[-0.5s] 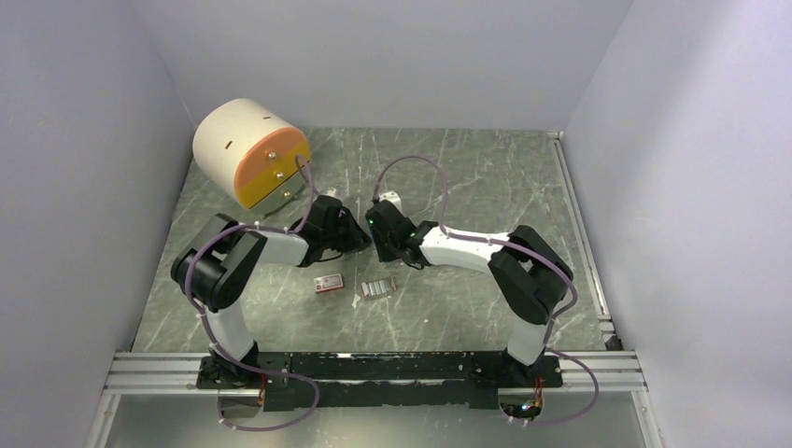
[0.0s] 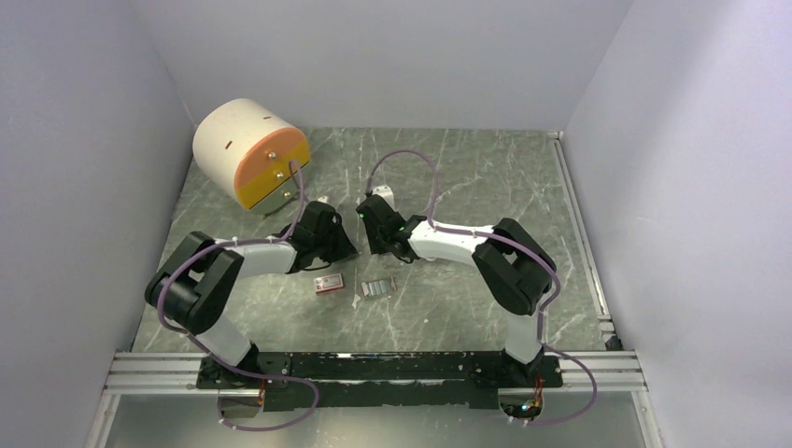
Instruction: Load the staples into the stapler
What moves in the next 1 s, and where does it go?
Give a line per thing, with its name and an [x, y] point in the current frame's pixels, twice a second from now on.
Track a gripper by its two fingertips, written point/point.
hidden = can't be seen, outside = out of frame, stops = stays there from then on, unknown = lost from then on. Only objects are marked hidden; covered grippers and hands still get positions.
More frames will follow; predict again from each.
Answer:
robot's left gripper: [353, 252]/[356, 251] [336, 246]/[344, 244] [289, 207]/[320, 201]
robot's right gripper: [375, 245]/[384, 242] [366, 226]/[392, 219] [406, 199]/[440, 193]

